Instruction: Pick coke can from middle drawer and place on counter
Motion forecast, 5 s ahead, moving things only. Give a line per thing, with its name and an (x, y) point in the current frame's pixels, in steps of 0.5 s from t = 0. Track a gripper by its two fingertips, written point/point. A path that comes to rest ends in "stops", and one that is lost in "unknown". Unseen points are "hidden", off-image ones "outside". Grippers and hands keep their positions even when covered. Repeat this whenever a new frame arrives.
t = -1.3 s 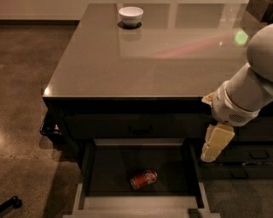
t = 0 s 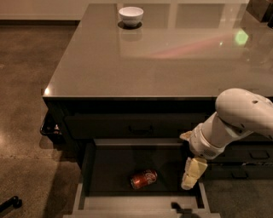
red coke can: (144, 179) (144, 179) (144, 179) (144, 179) (144, 179) (144, 179) (144, 179) (144, 179) (141, 181) (140, 182) (140, 186)
robot gripper with yellow fingers: (186, 187)/(181, 137) (175, 189)/(173, 141) (165, 191)/(166, 145) (155, 192)/(158, 148) (151, 189)/(155, 147) (150, 189)/(155, 148) (147, 194)/(150, 155) (143, 198)/(145, 161) (138, 201)/(140, 165) (134, 197)/(137, 168) (133, 193)/(135, 175)

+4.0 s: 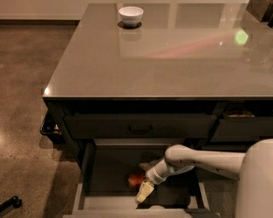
red coke can: (141, 181) (140, 182) (140, 186) (138, 181) (137, 172) (137, 165) (135, 151) (131, 127) (123, 97) (124, 94) (130, 74)
robot gripper with yellow fingers: (138, 201)/(140, 165) (134, 197)/(137, 168) (133, 193)/(135, 175) (129, 190)/(131, 171) (128, 182)/(129, 162) (128, 175)/(129, 153) (125, 162)/(126, 140) (120, 140)/(121, 116) (111, 111)/(111, 84) (112, 109)/(113, 81) (119, 88)/(118, 61)

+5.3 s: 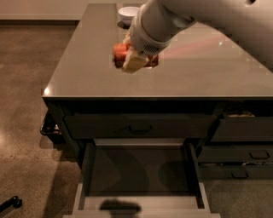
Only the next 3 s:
red coke can: (136, 56) (141, 65) (146, 74) (149, 79) stops
robot gripper with yellow fingers: (125, 70)/(124, 43) (130, 78)/(130, 53) (135, 85)/(136, 62) (138, 90)/(140, 69) (137, 89)/(139, 68) stops

